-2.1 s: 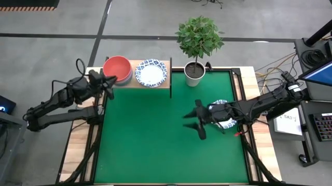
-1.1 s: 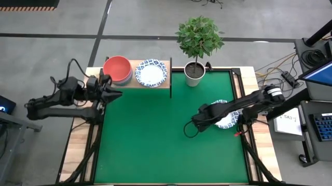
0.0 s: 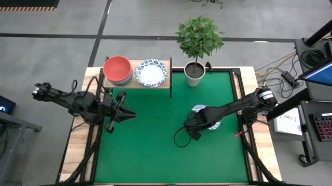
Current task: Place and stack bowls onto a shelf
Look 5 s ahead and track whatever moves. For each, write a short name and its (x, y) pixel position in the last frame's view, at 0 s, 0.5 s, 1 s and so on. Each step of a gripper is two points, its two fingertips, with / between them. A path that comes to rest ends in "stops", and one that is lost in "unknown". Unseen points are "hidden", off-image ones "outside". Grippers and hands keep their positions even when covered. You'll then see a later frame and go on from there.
blue and white patterned plate: (205, 117) (173, 106) (157, 79) (152, 68) stops
robot's left gripper: (135, 114)/(134, 116) (135, 109)/(134, 110) (128, 104)/(128, 106) (128, 104)/(128, 106) (128, 104)/(128, 106) (128, 104)/(128, 106) (128, 104)/(128, 106) (128, 104)/(128, 106) (129, 105)/(129, 106) (130, 105)/(129, 107) (130, 112)/(130, 114)
robot's right gripper: (199, 125)/(199, 124) (176, 124)/(176, 124) (162, 92)/(162, 92) (158, 78)/(158, 77) (156, 80)/(156, 79) (156, 81)/(156, 77) (157, 84)/(158, 80) (154, 82)/(154, 82) (153, 82)/(153, 82) (152, 84)/(152, 84) (164, 102)/(164, 102)

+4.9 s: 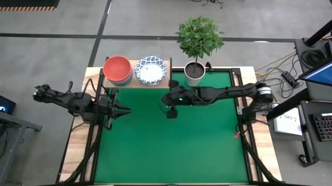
robot's left gripper: (131, 110)/(130, 111) (129, 124)/(128, 125) (130, 116)/(130, 117) (125, 113)/(125, 115) (127, 118)/(127, 120) (130, 108)/(130, 109) stops
robot's right gripper: (159, 98)/(159, 98) (182, 116)/(182, 116) (198, 114)/(198, 114) (212, 113)/(212, 113) (217, 117)/(217, 117) (209, 116)/(209, 116) stops

